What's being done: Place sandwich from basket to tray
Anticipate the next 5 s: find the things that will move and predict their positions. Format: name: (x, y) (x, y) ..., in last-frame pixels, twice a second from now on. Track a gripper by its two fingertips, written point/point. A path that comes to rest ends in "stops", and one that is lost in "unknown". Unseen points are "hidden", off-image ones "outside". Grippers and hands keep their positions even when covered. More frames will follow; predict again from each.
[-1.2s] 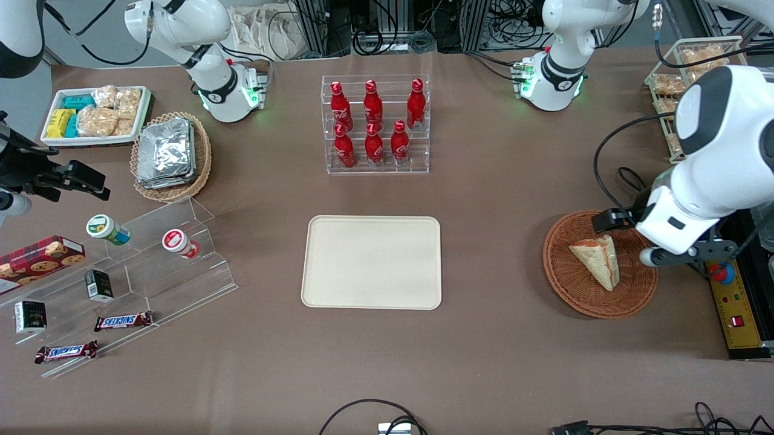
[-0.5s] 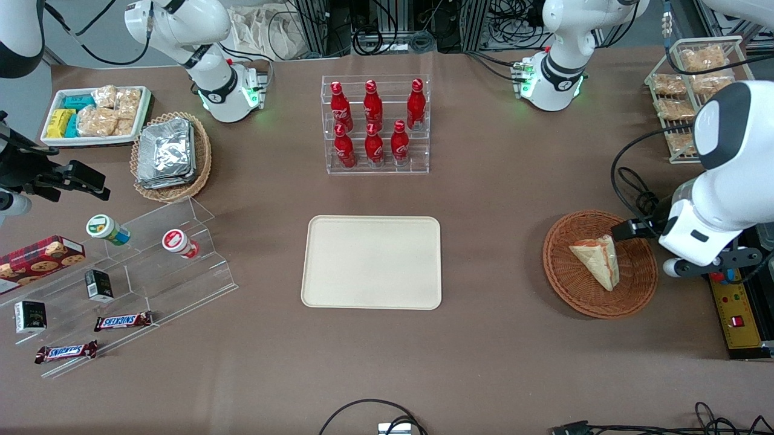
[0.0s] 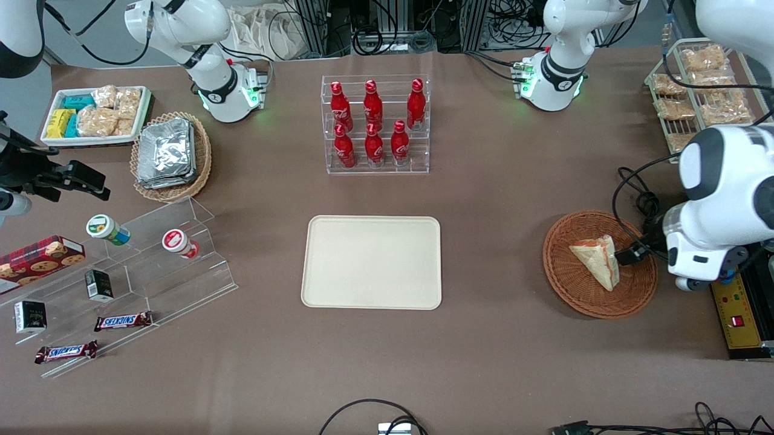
triangular sandwich: (597, 260) (597, 260) (597, 260) (597, 260) (597, 259) (591, 249) (536, 238) (461, 240) (436, 254) (428, 265) (422, 273)
gripper: (618, 255)/(649, 234) (604, 258)/(627, 233) (603, 258)/(622, 234) (598, 258)/(616, 234) (594, 257)/(608, 241) (595, 242)/(600, 237) (542, 223)/(547, 220) (455, 217)/(461, 216) (430, 241)/(436, 240) (426, 254)/(432, 253) (416, 262)/(434, 260)

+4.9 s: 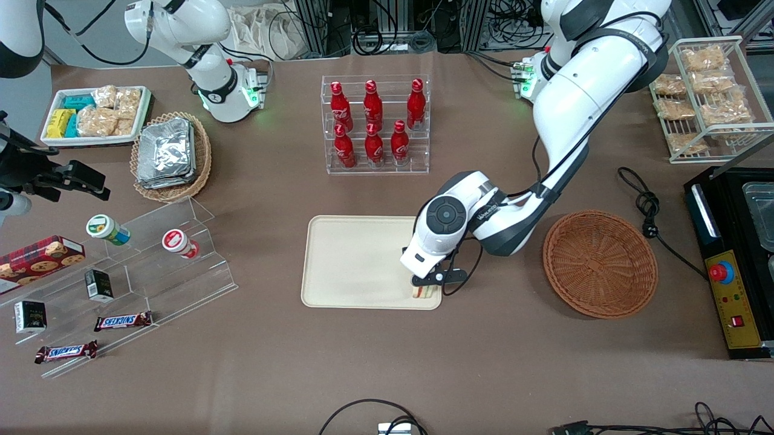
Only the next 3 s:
gripper: (422, 260)/(432, 259) (412, 259)/(447, 255) (445, 237)/(482, 232) (498, 215)/(537, 211) (523, 220)/(565, 214) (546, 226)/(589, 222) (613, 224)/(658, 220)

